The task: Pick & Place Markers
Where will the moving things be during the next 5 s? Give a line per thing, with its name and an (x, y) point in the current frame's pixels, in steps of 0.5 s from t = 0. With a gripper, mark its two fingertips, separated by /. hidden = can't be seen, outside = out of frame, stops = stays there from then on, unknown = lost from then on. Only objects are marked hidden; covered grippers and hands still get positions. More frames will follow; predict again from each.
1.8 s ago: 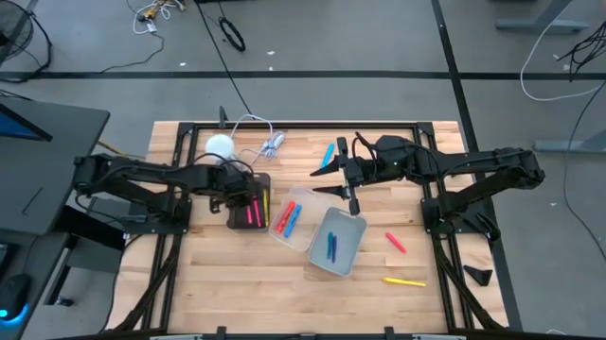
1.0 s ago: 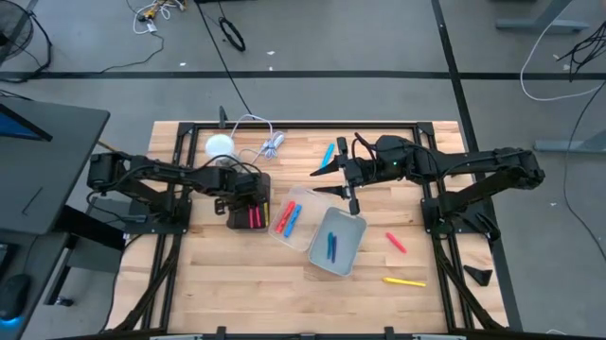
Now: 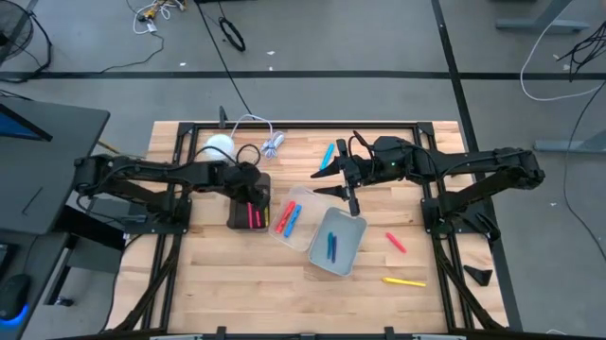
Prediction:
robot's left gripper: (264, 200)/(268, 203) (274, 202)/(275, 206) (289, 195)/(288, 201) (290, 193)/(290, 201) (292, 212)/(292, 221) (293, 215)/(294, 223) (293, 219)/(293, 228) (293, 219)/(293, 227) (293, 219)/(293, 227) (293, 225)/(292, 233) (293, 225)/(292, 233)
robot's right gripper: (313, 190)/(311, 178) (313, 190)/(311, 177) (314, 197)/(313, 186) (335, 220)/(334, 208) (375, 245)/(374, 233) (414, 264)/(414, 252) (418, 283)/(419, 272) (419, 284)/(420, 274) (415, 289)/(415, 278) stops

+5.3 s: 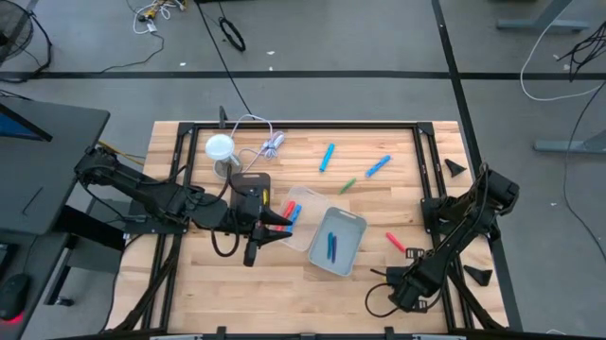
yellow marker: hidden hidden (395, 264) (365, 246) (339, 223) (323, 207) (303, 204) (296, 201) (294, 199) (294, 195) (281, 192)
robot's left gripper: (292, 225)/(292, 234) (292, 224)/(292, 233) (294, 220)/(293, 228) (294, 219)/(294, 228) (294, 219)/(294, 227) (295, 214)/(295, 223) (299, 204)/(299, 212) (300, 200)/(300, 208) (300, 206)/(300, 208) (299, 202)/(299, 203) (292, 195)/(292, 196)
robot's right gripper: (415, 283)/(415, 283) (416, 288)/(416, 287) (401, 272)/(401, 272) (367, 255)/(367, 254) (335, 233)/(335, 233) (322, 213)/(322, 213) (302, 212)/(302, 212) (293, 212)/(293, 212) (293, 213)/(293, 213) (297, 220)/(297, 208) (307, 209)/(310, 190)

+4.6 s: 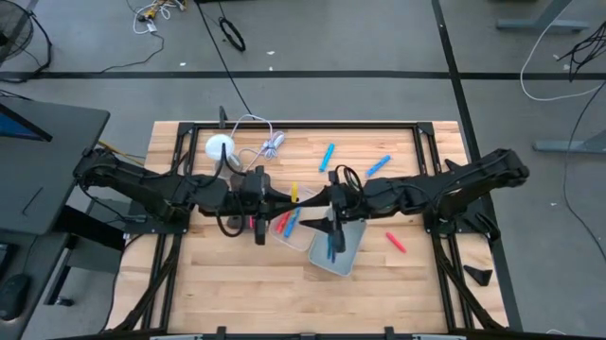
yellow marker: (294, 194) (278, 192) (261, 190) (246, 196) (232, 206) (234, 202) (241, 198) (244, 202) (246, 206) (238, 205) (238, 205)
robot's left gripper: (299, 201)/(299, 203) (288, 194)/(289, 195) (266, 192)/(266, 193) (237, 208)/(238, 209) (221, 215)/(222, 215) (240, 199)/(241, 199) (241, 198)/(242, 198) (246, 201)/(247, 201) (248, 206)/(250, 207) (244, 206)/(252, 207) (253, 199)/(260, 201)
robot's right gripper: (299, 221)/(299, 205) (306, 204)/(310, 184) (305, 194)/(310, 174) (305, 188)/(310, 168) (303, 179)/(309, 160) (303, 179)/(308, 159) (303, 179)/(308, 158) (306, 183)/(310, 163) stops

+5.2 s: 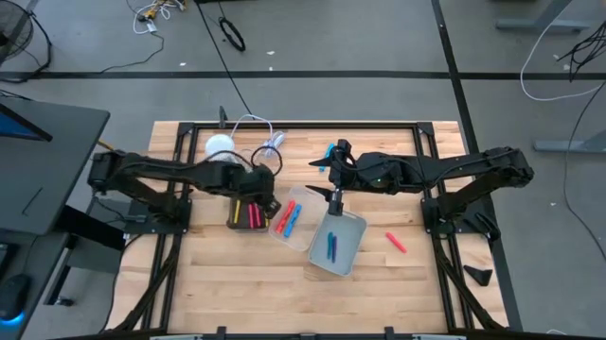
robot's left gripper: (267, 195)/(273, 200) (270, 203)/(269, 212) (251, 202)/(249, 212) (232, 203)/(230, 213) (227, 203)/(224, 212) (231, 208)/(228, 216) (234, 213)/(231, 221) stops
robot's right gripper: (306, 185)/(310, 164) (304, 182)/(310, 164) (302, 181)/(308, 166) (302, 182)/(308, 166) (302, 182)/(308, 166) (302, 182)/(309, 168) (303, 183)/(309, 168) (303, 186)/(308, 170) (319, 204)/(317, 186) (356, 201)/(349, 185) (361, 185)/(355, 170)

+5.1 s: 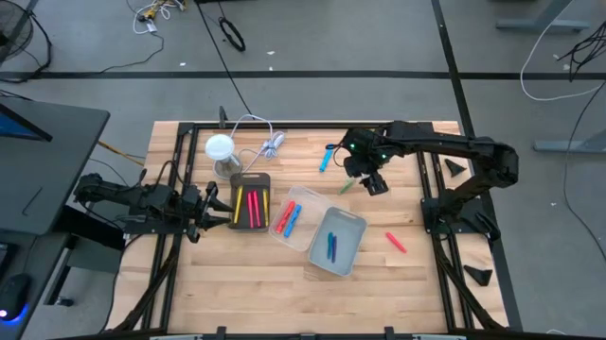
robot's right gripper: (360, 183)/(355, 168) (355, 173)/(350, 158) (350, 176)/(344, 163) (350, 187)/(344, 174) (350, 192)/(343, 180) (351, 192)/(345, 183) (348, 189)/(346, 187) (351, 186)/(350, 185) (364, 184)/(363, 183) (363, 179)/(362, 178) (359, 197)/(358, 196)

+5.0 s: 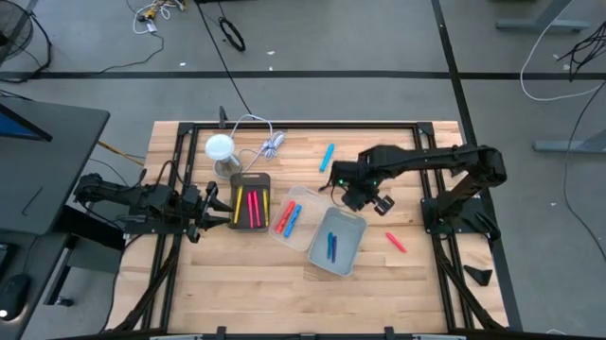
robot's right gripper: (359, 197)/(358, 196) (360, 224)/(358, 223) (348, 240)/(346, 239) (347, 244)/(345, 242) (349, 245)/(347, 244) (352, 247)/(343, 241) (350, 244)/(341, 236) (359, 233)/(355, 221) (388, 232)/(393, 222) (397, 232)/(404, 224) (391, 242)/(399, 234)

